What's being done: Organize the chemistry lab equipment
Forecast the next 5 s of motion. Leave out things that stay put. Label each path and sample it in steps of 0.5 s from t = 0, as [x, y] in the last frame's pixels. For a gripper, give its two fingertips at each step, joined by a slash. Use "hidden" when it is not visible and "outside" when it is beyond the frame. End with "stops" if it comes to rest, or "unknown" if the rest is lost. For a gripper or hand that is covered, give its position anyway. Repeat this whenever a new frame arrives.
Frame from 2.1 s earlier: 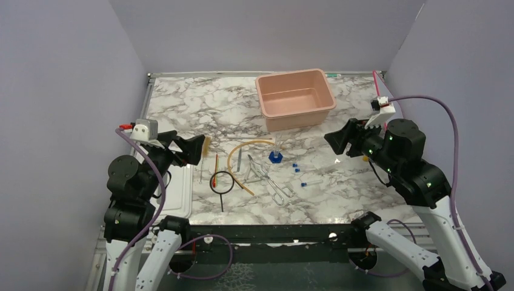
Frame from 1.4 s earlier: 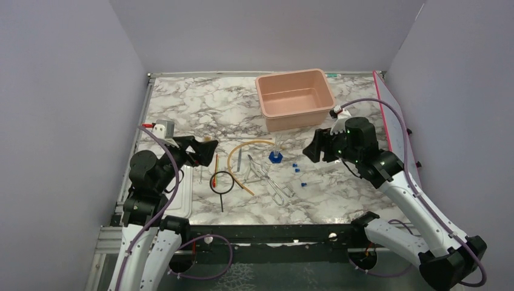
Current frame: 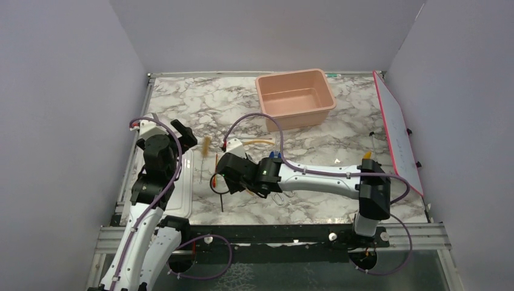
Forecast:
black tripod ring stand: [222, 187] [222, 187] [224, 175] [246, 130] [278, 88] [275, 93] stops
robot's left gripper: [167, 139]/[189, 128] [162, 142]/[184, 129] [159, 144]/[180, 130] [153, 145]/[173, 129] [159, 144]/[181, 130] [163, 143]/[185, 130] [163, 143]/[185, 130] [166, 139]/[188, 128] [187, 130]/[209, 126] [198, 128]/[219, 128] [200, 130]/[220, 130]
robot's right gripper: [230, 182]/[241, 176] [230, 178]/[235, 175] [233, 173]/[235, 172] [261, 110]/[263, 110] [297, 77]/[299, 77] [285, 87]/[287, 87] [281, 93]/[284, 92] [277, 89]/[286, 87] [287, 113]/[303, 109] [287, 154]/[302, 150] [273, 145]/[284, 143]

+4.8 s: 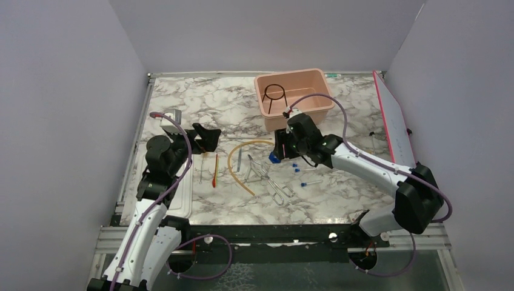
graduated cylinder with blue base: [276, 151] [276, 150] [275, 148] [269, 118] [275, 102] [278, 102] [277, 107] [279, 109] [281, 112] stops
robot's left gripper: [199, 129]/[220, 129] [201, 130]/[221, 130] [203, 130]/[222, 130] [186, 136]/[207, 130] [179, 140]/[200, 131] stops
robot's right gripper: [275, 151]/[288, 148] [274, 140]/[281, 139] [275, 137]/[280, 136] [270, 113]/[274, 112] [286, 83]/[290, 84] [286, 90]/[290, 92] [285, 100]/[289, 102] [285, 102]/[290, 106] [290, 99]/[299, 104] [298, 97]/[310, 99] [322, 96]/[341, 99]

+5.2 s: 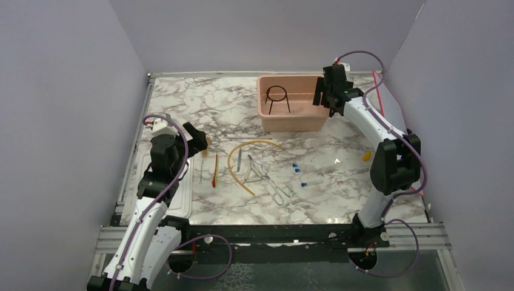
black tripod ring stand: [277, 97] [270, 95] [253, 92] stops
graduated cylinder with blue base: [281, 113] [276, 112] [263, 111] stops
pink plastic bin: [294, 102] [286, 100] [267, 99] stops
test tube brush with tan bristles: [204, 156] [204, 156] [204, 156] [204, 156] [203, 156] [202, 156] [202, 155] [205, 152] [212, 143] [228, 120] [232, 115]
robot's left gripper: [182, 141]/[203, 132] [185, 139]/[205, 132] [203, 137]/[221, 133] [208, 148]/[223, 144] [201, 163]/[209, 160] [204, 161]/[208, 161] [197, 153]/[209, 151] [200, 161]/[204, 161] [214, 149]/[214, 149] [240, 129]/[240, 129] [244, 129]/[244, 129]
robot's right gripper: [320, 101]/[339, 104] [309, 104]/[323, 107] [291, 107]/[303, 108] [300, 117]/[313, 117] [290, 158]/[298, 157] [288, 159]/[296, 158] [288, 159]/[296, 158] [288, 161]/[296, 160] [284, 161]/[292, 160] [259, 150]/[267, 146] [243, 147]/[247, 146]

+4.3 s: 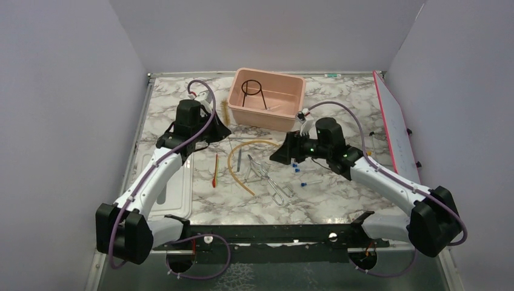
test tube brush with tan bristles: [226, 121] [231, 117] [235, 113] [241, 98] [258, 75] [259, 93] hidden hidden hidden hidden hidden
robot's left gripper: [230, 131]/[230, 131] [244, 128]/[244, 128] [244, 129]/[244, 129] [229, 127]/[241, 127] [206, 121]/[224, 121] [205, 124]/[224, 123] [206, 125]/[225, 125] [206, 125]/[225, 124] [208, 129]/[226, 130] [211, 130]/[230, 130] [212, 130]/[230, 131]
robot's right gripper: [270, 157]/[280, 154] [246, 146]/[252, 144] [243, 145]/[243, 145] [247, 125]/[247, 125] [269, 95]/[269, 95] [274, 107]/[274, 107] [275, 114]/[276, 111] [275, 103]/[278, 98] [292, 117]/[299, 113] [306, 164]/[316, 163] [312, 174]/[321, 178]

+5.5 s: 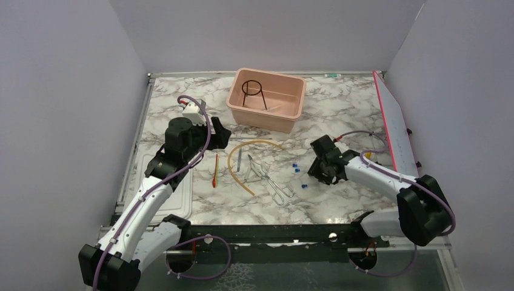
clear test tube with blue cap: [312, 184] [312, 182] [312, 183] [310, 188] [307, 187] [301, 188] [277, 176] [265, 170] [262, 170] hidden hidden
robot's left gripper: [212, 130]/[230, 131] [212, 130]/[231, 131] [213, 130]/[231, 131] [213, 130]/[231, 131] [213, 131]/[231, 132] [214, 131]/[232, 132] [237, 143]/[250, 143] [256, 159]/[262, 158] [261, 161]/[262, 161] [259, 156]/[260, 156] [261, 134]/[262, 134]
robot's right gripper: [311, 174]/[319, 179] [311, 171]/[322, 175] [311, 177]/[324, 183] [313, 178]/[316, 179] [304, 179]/[313, 182] [300, 185]/[302, 185] [274, 170]/[275, 169] [259, 167]/[259, 166] [259, 169]/[259, 168] [263, 166]/[269, 159] [266, 149]/[269, 150]

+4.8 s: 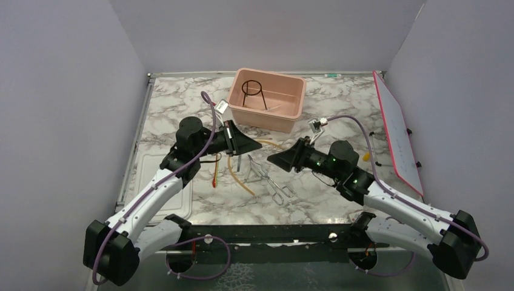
robot's left gripper: [261, 145]/[262, 144] [260, 130]/[261, 130] [258, 131]/[259, 129] [221, 126]/[237, 122] [206, 132]/[227, 131] [206, 134]/[227, 133] stops
robot's right gripper: [268, 157]/[274, 155] [267, 142]/[267, 143] [266, 137]/[267, 138] [277, 137]/[280, 137] [312, 139]/[315, 139] [319, 140]/[322, 140] [316, 142]/[318, 142] [314, 144]/[316, 144] [310, 144]/[319, 144] [315, 136]/[324, 137] [302, 165]/[311, 162]

